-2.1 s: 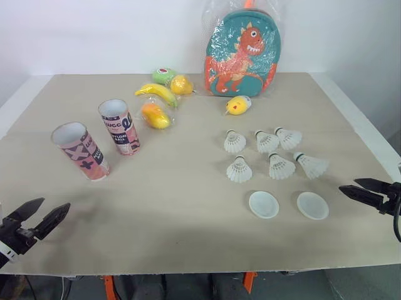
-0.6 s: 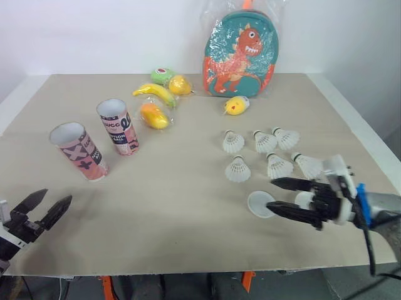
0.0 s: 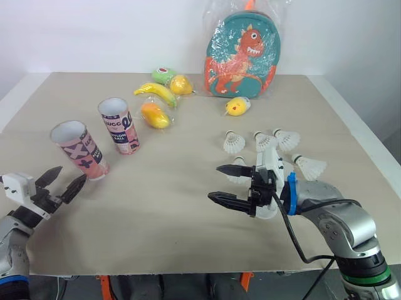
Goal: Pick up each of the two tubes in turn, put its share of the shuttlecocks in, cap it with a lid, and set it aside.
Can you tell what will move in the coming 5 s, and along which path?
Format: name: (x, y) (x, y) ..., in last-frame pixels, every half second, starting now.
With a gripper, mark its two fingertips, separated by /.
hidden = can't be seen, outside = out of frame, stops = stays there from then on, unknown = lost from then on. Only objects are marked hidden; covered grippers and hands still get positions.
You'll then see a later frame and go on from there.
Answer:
pink shuttlecock tube: (81, 150) (79, 148) (83, 148) (92, 158) (106, 177) (120, 195) (129, 200) (132, 200) (133, 200) (134, 198) (135, 197)
white shuttlecock: (238, 171) (238, 171) (238, 171) (240, 170) (243, 170) (246, 169) (247, 167) (225, 164) (194, 168) (164, 178) (141, 186)
left gripper: (62, 166)/(86, 174) (73, 154)/(97, 164) (82, 153)/(109, 163) (94, 165)/(115, 176) (108, 184)/(118, 199) (121, 203)/(120, 222) (130, 208)/(127, 227) (133, 208)/(130, 227) (133, 207)/(131, 227) (134, 206)/(132, 225) (136, 204)/(132, 224)
right gripper: (207, 196)/(216, 168) (207, 198)/(217, 171) (209, 198)/(219, 169) (212, 194)/(223, 169) (216, 189)/(230, 169) (220, 183)/(237, 169) (227, 174)/(243, 165) (219, 172)/(230, 167) (202, 178)/(206, 168) (181, 186)/(179, 164) (171, 188)/(164, 160)

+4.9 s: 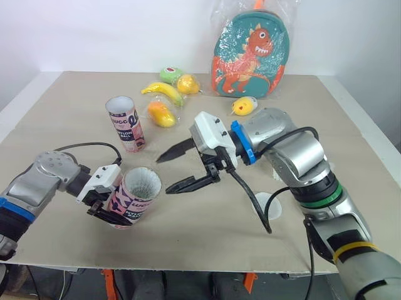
pink shuttlecock tube: (135, 197) (136, 197) (136, 196) (137, 197) (137, 197) (139, 197) (140, 197) (141, 197) (148, 196) stops
pink shuttlecock tube: (126, 124) (126, 124) (126, 124) (127, 124) (127, 124) (127, 124) (128, 123) (130, 123) (133, 124) (136, 124) (137, 124)
white shuttlecock: hidden hidden (242, 142) (236, 137) (228, 131) (177, 162) (162, 170) (146, 186) (154, 185) stops
white shuttlecock: (285, 169) hidden hidden hidden hidden (286, 169) (289, 169) (291, 171) stops
round white plastic lid: (267, 206) (268, 207) (269, 207) (269, 207) (269, 207) (268, 206) (269, 208) (271, 209) (272, 208) stops
left gripper: (135, 204)/(132, 224) (136, 204)/(134, 224) (137, 204)/(135, 224) (138, 204)/(136, 224) (138, 205)/(137, 225) (140, 204)/(138, 224) (142, 204)/(140, 224) (142, 205)/(140, 225) (148, 203)/(146, 223) stops
right gripper: (165, 192)/(157, 162) (192, 175)/(194, 154) (218, 157)/(231, 147) (224, 147)/(235, 141) (224, 137)/(231, 134) (185, 173)/(190, 164) (174, 178)/(167, 161) (202, 165)/(203, 139) (257, 191)/(275, 174) (271, 185)/(294, 176) (272, 178)/(289, 172)

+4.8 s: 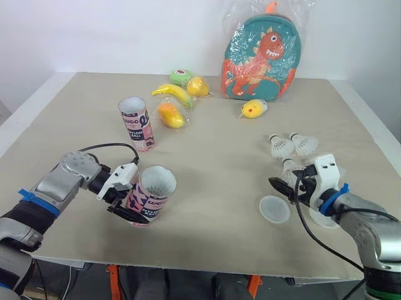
pink shuttlecock tube: (151, 196) (151, 196) (151, 196) (152, 195) (153, 194) (153, 194) (153, 194) (151, 194) (148, 195) (153, 192) (172, 181)
white shuttlecock: (294, 172) (291, 170) (259, 164) (203, 157) (175, 162) (166, 168) (161, 175) (157, 180) hidden (157, 178) (172, 165)
left gripper: (152, 202)/(149, 223) (152, 202)/(149, 223) (152, 202)/(149, 223) (154, 202)/(151, 223) (155, 202)/(153, 222) (155, 202)/(152, 222) (154, 201)/(152, 221) (153, 201)/(151, 221) (151, 201)/(149, 221) (157, 199)/(156, 219) (181, 188)/(184, 208)
right gripper: (269, 179)/(292, 171) (276, 177)/(286, 174) (250, 172)/(258, 169) (200, 171)/(206, 166) (176, 175)/(180, 169) (166, 181)/(167, 175) (159, 186)/(158, 181) (152, 192)/(149, 188) (152, 184)/(150, 179) (185, 161)/(182, 154) (249, 198)/(246, 179)

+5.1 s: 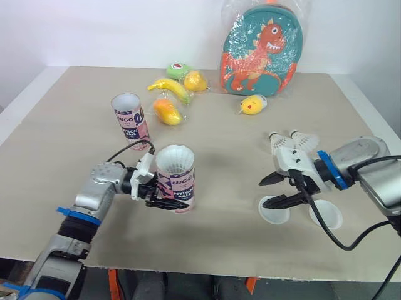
pink shuttlecock tube: (175, 179) (202, 185) (202, 185) (206, 186) (208, 186) (208, 185) (209, 186) (206, 186) stops
white shuttlecock: (175, 163) (202, 172) (202, 172) hidden hidden hidden hidden hidden hidden hidden hidden
round white plastic lid: (274, 210) (275, 209) (276, 208) (240, 187) (211, 170) (211, 168) (213, 170) (209, 169) (207, 170) stops
left gripper: (186, 186)/(189, 206) (211, 190)/(214, 209) (211, 190)/(214, 209) (213, 192)/(212, 212) (214, 193)/(211, 213) (213, 193)/(211, 212) (214, 193)/(210, 213) (211, 193)/(208, 213) stops
right gripper: (262, 206)/(259, 184) (271, 206)/(270, 188) (271, 199)/(271, 194) (233, 176)/(232, 171) (203, 157)/(201, 152) (204, 157)/(203, 152) (209, 157)/(207, 150) (210, 148)/(204, 131) (206, 161)/(202, 152) (203, 172)/(200, 168) (217, 168)/(208, 145)

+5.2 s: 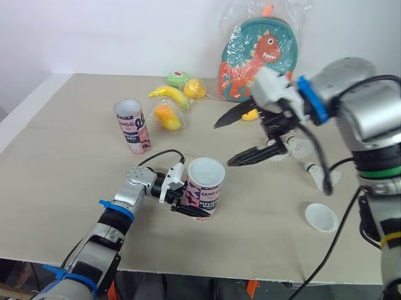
pink shuttlecock tube: (205, 189) (203, 191) (203, 191) (202, 191) (197, 189) (202, 182) (246, 154) (321, 153) (381, 153) (379, 154) (378, 154)
round white plastic lid: (206, 172) (205, 176) (204, 176) (203, 175) (198, 171) (202, 163) (254, 133) (336, 131) (400, 129) (400, 132) (400, 133)
left gripper: (212, 196)/(211, 216) (211, 193)/(206, 224) (175, 186)/(170, 216) (166, 180)/(163, 215) (171, 181)/(167, 216) (174, 178)/(171, 212) (190, 155)/(192, 188) (207, 141)/(213, 171) (220, 131)/(230, 157) (220, 131)/(230, 156) (211, 142)/(219, 168)
right gripper: (227, 164)/(214, 127) (240, 189)/(239, 156) (224, 196)/(229, 168) (206, 217)/(208, 186) (194, 210)/(200, 181) (191, 199)/(200, 174) (230, 167)/(242, 151) (303, 161)/(313, 149) (361, 158)/(371, 148) (357, 168)/(378, 155) (352, 189)/(378, 179)

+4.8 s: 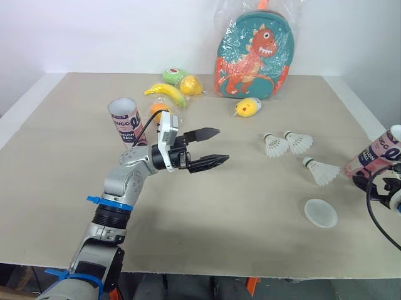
pink shuttlecock tube: (128, 125) (126, 127) (128, 124) (130, 122) (132, 121) (135, 121) (135, 121) (137, 121) (140, 123) (144, 140) (150, 181)
left gripper: (220, 131)/(229, 157) (197, 157)/(203, 184) (148, 163)/(165, 178) (125, 145)/(146, 155) (122, 131)/(146, 139) (132, 126)/(155, 135) (134, 125)/(155, 133) (136, 126)/(157, 134) (138, 128)/(159, 136) (143, 147)/(158, 158) (152, 191)/(151, 209)
right gripper: (352, 178)/(378, 167) (352, 206)/(377, 197) (255, 177)/(268, 149) (223, 172)/(237, 148) (210, 170)/(226, 148) (212, 169)/(230, 146) (213, 169)/(231, 146) (214, 169)/(231, 146) (216, 169)/(234, 147) (226, 167)/(246, 148) (250, 160)/(272, 150)

